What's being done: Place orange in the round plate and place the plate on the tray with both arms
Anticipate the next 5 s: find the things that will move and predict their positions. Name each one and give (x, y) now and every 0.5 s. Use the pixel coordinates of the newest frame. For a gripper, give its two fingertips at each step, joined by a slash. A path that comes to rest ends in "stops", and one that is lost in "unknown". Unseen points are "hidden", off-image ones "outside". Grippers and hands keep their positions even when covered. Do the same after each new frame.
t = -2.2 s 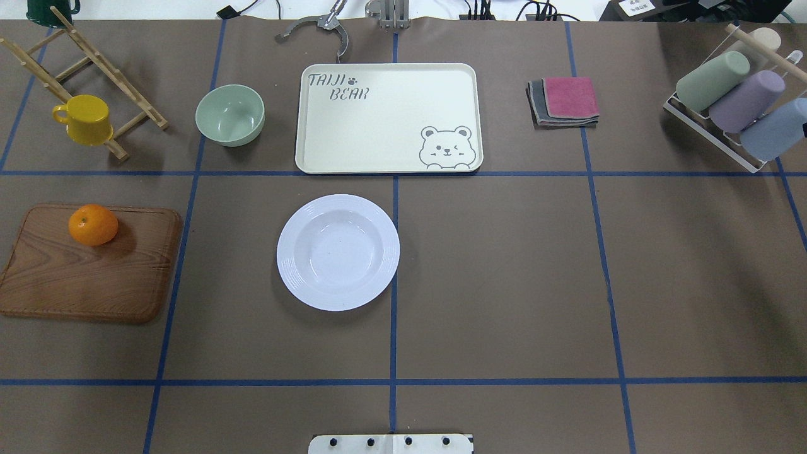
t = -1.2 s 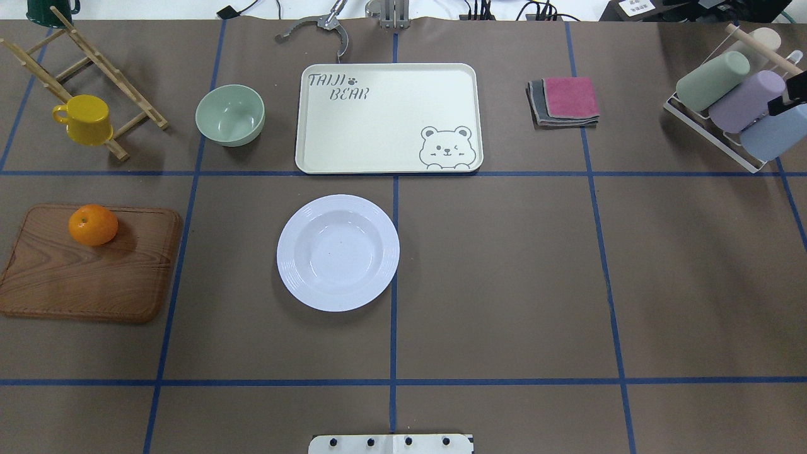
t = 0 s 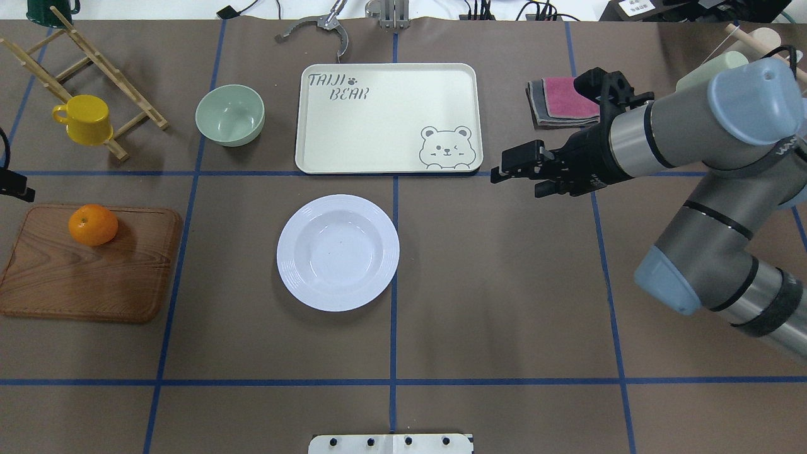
orange: (93, 226) (93, 226) (93, 226) (95, 226) (106, 222) (152, 208) (234, 211) (290, 231) (310, 239) (327, 247) (322, 248)
robot's left gripper: outside/(28, 196) (39, 210)/(88, 205) (59, 216)/(107, 211) (70, 221)/(117, 216) (85, 219)/(127, 215) (124, 200)/(163, 194) (221, 209)/(259, 199) (284, 238)/(322, 226) (291, 243)/(336, 229) (276, 239)/(324, 227) (255, 229)/(304, 219)
robot's right gripper: (492, 178)/(532, 191) (443, 208)/(485, 221) (424, 226)/(466, 236) (419, 232)/(461, 241) (416, 230)/(458, 240) (402, 221)/(439, 234) (388, 224)/(422, 237) (377, 232)/(411, 244) (375, 246)/(409, 257) (369, 253)/(403, 263) (354, 249)/(387, 259)

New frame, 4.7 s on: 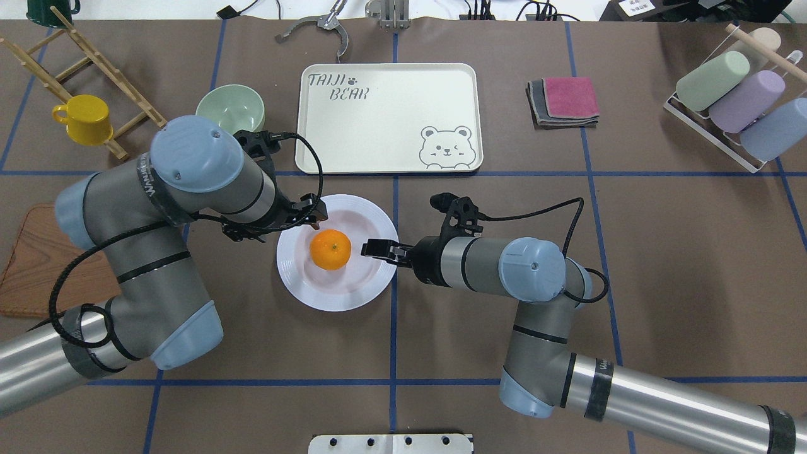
orange: (330, 250) (317, 246) (302, 241) (286, 226) (285, 185) (318, 124) (342, 117) (366, 110) (383, 106) stops
white round plate: (338, 252) (328, 251) (315, 246) (302, 230) (302, 192) (334, 133) (357, 126) (379, 119) (394, 116) stops
robot's left gripper: (265, 235)/(313, 224) (251, 226)/(299, 215) (227, 213)/(276, 203) (201, 195)/(251, 186) (119, 155)/(171, 156) (64, 135)/(117, 145) (59, 133)/(112, 143) (58, 132)/(110, 142) (53, 129)/(106, 139) (39, 127)/(91, 140) outside/(2, 151)
robot's right gripper: (362, 251)/(395, 261) (352, 249)/(385, 259) (348, 243)/(365, 249) (343, 229)/(344, 230) (345, 192)/(346, 193) (385, 142)/(385, 143) (405, 136)/(406, 138) (415, 130)/(418, 135) (412, 125)/(438, 153) (461, 153)/(510, 157) (603, 84)/(658, 79)

